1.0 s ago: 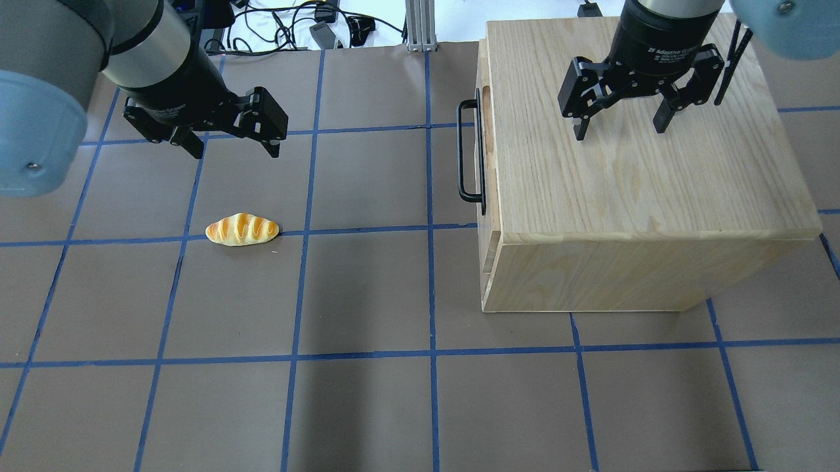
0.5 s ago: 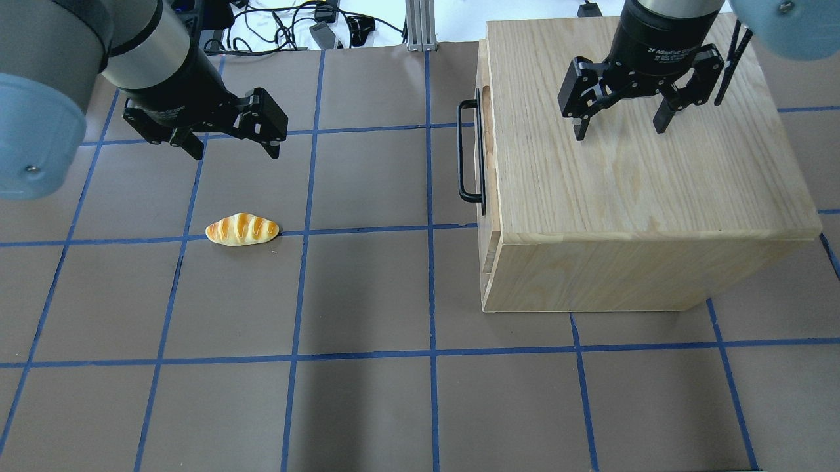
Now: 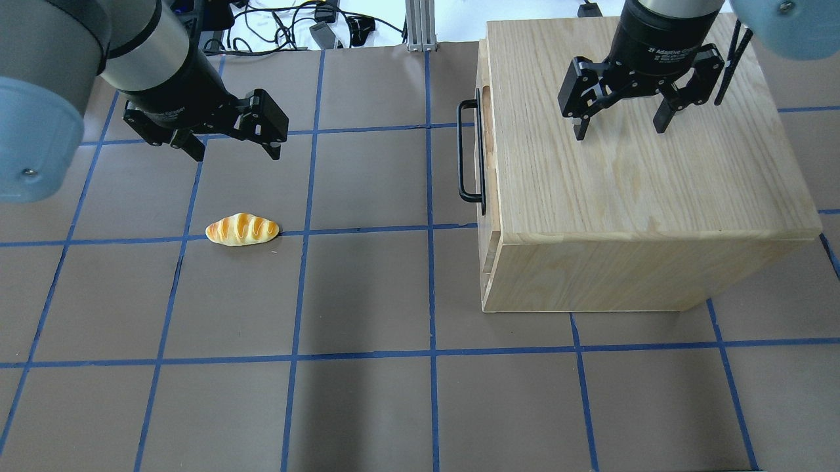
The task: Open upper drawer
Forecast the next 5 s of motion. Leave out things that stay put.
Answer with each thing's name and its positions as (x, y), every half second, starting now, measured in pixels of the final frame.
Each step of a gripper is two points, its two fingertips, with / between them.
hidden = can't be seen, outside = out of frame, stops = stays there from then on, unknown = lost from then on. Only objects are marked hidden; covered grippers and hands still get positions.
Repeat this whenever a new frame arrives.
wooden drawer with black handle: (575, 155) (575, 155) (575, 155) (575, 155) (575, 155) (575, 155) (570, 155) (514, 156) (446, 157) (407, 158) (403, 159)
left gripper: (199, 160)/(277, 159) (220, 163)/(294, 160) (253, 165)/(324, 164) (317, 164)/(383, 163) (383, 156)/(446, 151) (407, 157)/(467, 150) (404, 162)/(462, 157) (354, 156)/(410, 152) (293, 151)/(347, 145) (254, 150)/(308, 141) (209, 152)/(274, 144)

